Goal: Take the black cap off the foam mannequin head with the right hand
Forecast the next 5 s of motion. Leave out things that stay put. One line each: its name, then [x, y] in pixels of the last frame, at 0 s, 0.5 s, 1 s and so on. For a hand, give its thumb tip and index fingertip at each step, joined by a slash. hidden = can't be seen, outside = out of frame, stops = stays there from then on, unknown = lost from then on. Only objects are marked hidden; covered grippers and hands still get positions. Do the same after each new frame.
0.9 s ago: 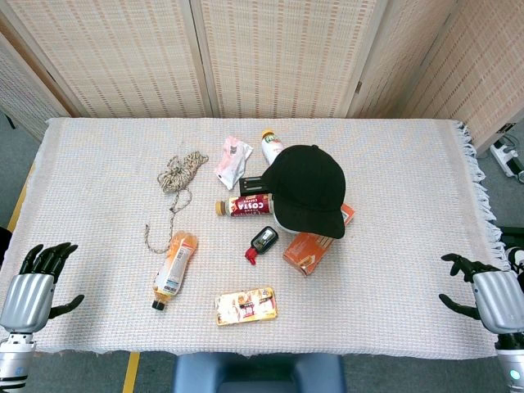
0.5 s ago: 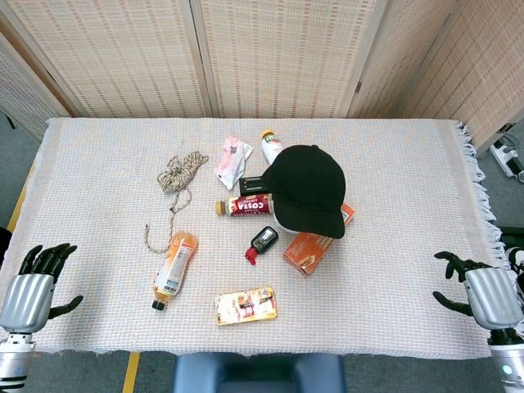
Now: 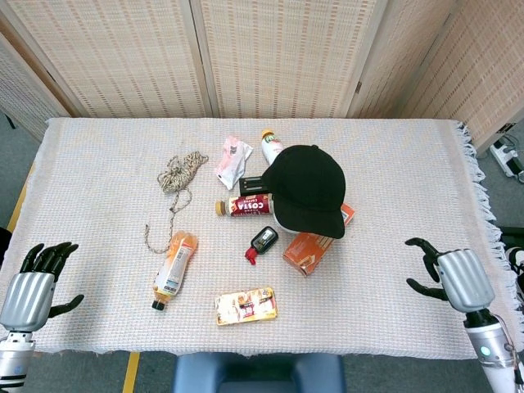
black baseball cap: [306, 190] [306, 190] [305, 189] [304, 182] [314, 163] [334, 153] [364, 162] [380, 190] [378, 201] [375, 205] [375, 205]
left robot hand: [83, 296]/[78, 245] [82, 297]/[78, 246] [82, 297]/[78, 246] [81, 297]/[77, 246] [85, 297]/[82, 247] [87, 297]/[85, 247] [90, 297]/[89, 247] [93, 299]/[93, 249] [92, 300]/[91, 250] stops
right robot hand: [407, 280]/[406, 242] [364, 258]/[360, 219] [339, 242]/[338, 206] [339, 223]/[338, 201] [356, 194]/[353, 182] [376, 171]/[376, 155] [401, 175]/[402, 158] [417, 208]/[416, 190] [408, 234]/[412, 194] [414, 261]/[424, 204] [436, 281]/[450, 222]

